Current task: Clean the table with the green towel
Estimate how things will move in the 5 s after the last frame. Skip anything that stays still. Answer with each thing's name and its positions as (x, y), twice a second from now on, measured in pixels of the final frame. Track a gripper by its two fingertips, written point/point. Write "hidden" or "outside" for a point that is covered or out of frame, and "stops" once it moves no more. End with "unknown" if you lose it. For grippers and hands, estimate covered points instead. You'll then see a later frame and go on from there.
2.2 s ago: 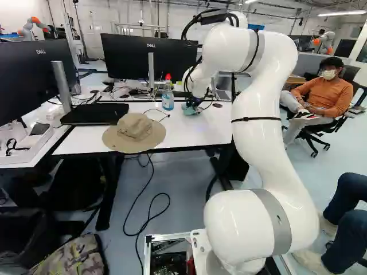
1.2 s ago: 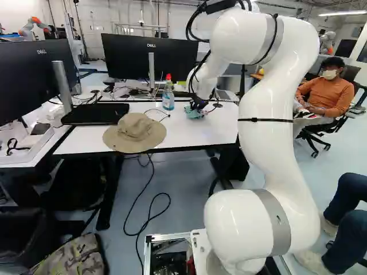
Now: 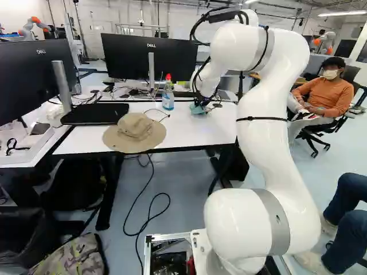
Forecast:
green towel: (199, 109) (199, 108) (199, 112) (199, 112) (199, 112) (199, 111) (200, 110) (200, 105) (196, 100) (194, 101) (193, 103)
robot's right gripper: (197, 108)/(200, 108) (196, 107)/(199, 107) (195, 111)/(198, 111) (195, 112)/(198, 112) (195, 112)/(198, 112) (195, 112)/(198, 112) (196, 110)/(199, 110) (196, 104)/(199, 104) (193, 99)/(196, 99) (191, 99)/(194, 99) (190, 102)/(193, 102)

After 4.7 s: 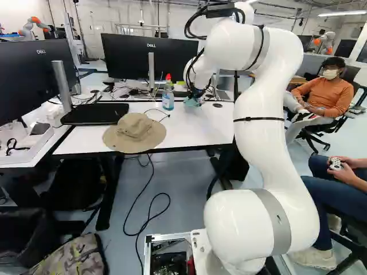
green towel: (193, 101) (193, 105) (193, 106) (193, 107) (193, 108) (193, 108) (193, 108) (192, 107) (186, 107) (188, 109) (194, 109)
robot's right gripper: (190, 100)/(193, 101) (190, 104)/(193, 104) (190, 105)/(193, 105) (190, 107)/(193, 107) (190, 108)/(193, 108) (190, 108)/(193, 108) (190, 108)/(193, 108) (189, 106)/(192, 106) (184, 107)/(187, 107) (185, 109)/(188, 109) (192, 110)/(195, 110)

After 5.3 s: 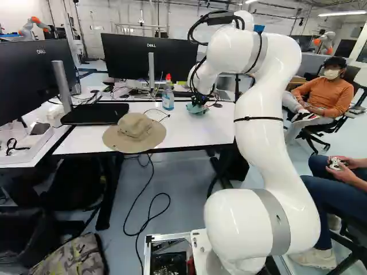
green towel: (197, 109) (195, 106) (191, 106) (191, 107) (194, 108) (196, 108) (195, 109) (193, 109) (193, 110) (197, 112) (204, 113)
robot's right gripper: (195, 109)/(198, 109) (193, 106)/(196, 106) (187, 105)/(190, 105) (187, 107)/(190, 107) (193, 108)/(196, 109) (194, 107)/(197, 107) (193, 106)/(196, 106) (190, 108)/(193, 108) (189, 110)/(193, 110) (192, 112)/(195, 112) (199, 113)/(203, 113)

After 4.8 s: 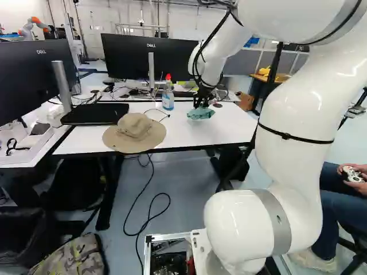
green towel: (201, 113) (209, 113) (218, 114) (226, 115) (235, 115) (243, 114) (247, 112) (247, 111) (245, 115) (241, 121) (240, 121)
robot's right gripper: (196, 113)/(200, 113) (205, 112)/(208, 113) (213, 113)/(217, 114) (221, 114)/(225, 114) (229, 113)/(233, 114) (237, 113)/(241, 114) (242, 111)/(245, 112) (242, 110)/(246, 111) (239, 109)/(250, 111) (234, 106)/(256, 110) (233, 106)/(255, 110)

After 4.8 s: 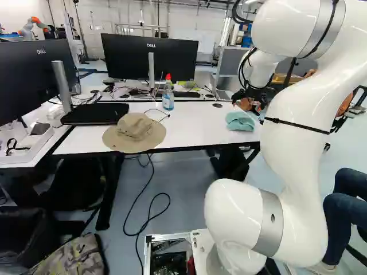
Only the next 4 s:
robot's right gripper: (234, 106)/(256, 110) (231, 106)/(253, 110) (225, 107)/(247, 110) (217, 108)/(238, 111) (206, 111)/(228, 114) (197, 116)/(220, 118) (192, 121)/(216, 121) (189, 124)/(214, 124) (188, 126)/(213, 125)

